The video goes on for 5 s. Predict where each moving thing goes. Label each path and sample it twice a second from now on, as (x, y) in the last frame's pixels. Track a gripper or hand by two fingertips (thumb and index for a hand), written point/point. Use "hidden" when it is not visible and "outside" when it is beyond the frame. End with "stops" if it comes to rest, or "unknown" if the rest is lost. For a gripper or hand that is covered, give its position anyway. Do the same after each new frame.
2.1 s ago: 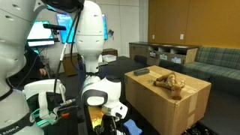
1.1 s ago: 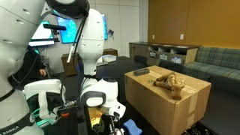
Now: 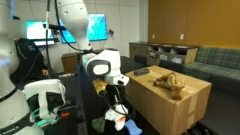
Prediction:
white and red plastic bag: (117, 116) (122, 90) (130, 72) (138, 65) (143, 61) (146, 61) (150, 63) (154, 67) (158, 70) (156, 71) (153, 72)
dark gray block: (141, 72) (141, 72) (141, 72) (141, 72) (141, 72) (141, 72) (141, 72) (141, 72) (141, 72) (139, 74) (136, 76)
large cardboard box: (167, 99) (167, 99) (167, 99) (167, 99) (167, 99) (167, 99) (167, 99) (167, 99) (167, 99) (164, 100) (161, 101)
human hand on the left: outside (36, 22)/(39, 23) (41, 25)/(45, 26) (51, 30)/(54, 32) (58, 32)/(61, 35) (60, 38)/(63, 40) (56, 42)/(60, 45) (47, 43)/(50, 45) (37, 44)/(40, 46) stops
gripper: (114, 109)/(114, 109) (121, 82)/(121, 82) (127, 60)/(127, 60) (136, 59)/(136, 59) (141, 55)/(141, 55) (145, 56)/(145, 56) (148, 55)/(149, 55) (145, 52)/(147, 54) (145, 57)/(144, 58) (146, 77)/(142, 74) (143, 82)/(136, 78)

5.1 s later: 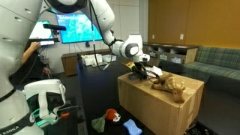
dark gray block: (136, 76) (132, 76) (127, 75) (123, 77) (113, 79) (101, 88) (97, 99) (100, 109) (106, 116) (111, 124) (114, 128)
large cardboard box: (160, 102) (156, 100) stops
brown plush moose: (170, 87) (165, 86) stops
human hand on the left: (37, 42)/(41, 44) (38, 35)/(42, 36) (32, 34)/(36, 36) (23, 31)/(27, 33) outside (24, 52)/(28, 54) (25, 55)/(29, 57) (25, 58)/(30, 60) (24, 57)/(28, 60) stops
gripper: (142, 83)/(135, 78) (136, 78)/(129, 75) (130, 77)/(125, 75) (126, 79)/(121, 77) (115, 80)/(111, 78) (102, 90)/(99, 87) (95, 103)/(93, 100) (102, 112)/(101, 108) (112, 120)/(110, 115) (115, 125)/(112, 118) (115, 122)/(110, 114)

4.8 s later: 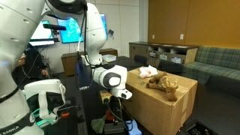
red plush vegetable with green leaves: (106, 120) (106, 120) (106, 120) (106, 120) (107, 121) (107, 121) (107, 121) (106, 116) (105, 101) (106, 85) (112, 76)
human hand on the left: (22, 57)/(25, 59) (24, 58)/(28, 60) (27, 59)/(31, 61) (28, 60)/(32, 62) (29, 61)/(33, 64) (30, 62)/(33, 65) (29, 58)/(33, 61) (29, 47)/(33, 49) (32, 40)/(36, 42) (37, 28)/(42, 30) (43, 29)/(47, 31)
gripper: (115, 125)/(112, 117) (111, 117)/(106, 109) (108, 112)/(103, 105) (109, 112)/(104, 104) (112, 114)/(106, 108) (113, 116)/(109, 112) (112, 115)/(111, 114) (109, 110)/(109, 109) (109, 96)/(108, 95) (109, 79)/(109, 79) (114, 64)/(114, 64)

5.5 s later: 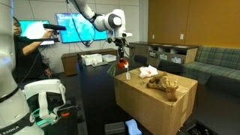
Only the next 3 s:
red plush vegetable with green leaves: (119, 67) (122, 72) (125, 74) (127, 74) stops
human hand on the left: (49, 30)/(53, 32) (51, 34)/(55, 36) (51, 34)/(55, 36) (49, 31)/(53, 34) (38, 23)/(42, 26) (19, 13)/(22, 16) (1, 3)/(3, 6)
gripper: (122, 63)/(122, 63) (125, 69)/(125, 69) (130, 71)/(130, 71) (132, 71)/(132, 70) (135, 69)/(135, 68) (135, 57)/(133, 56) (125, 45)/(121, 46)

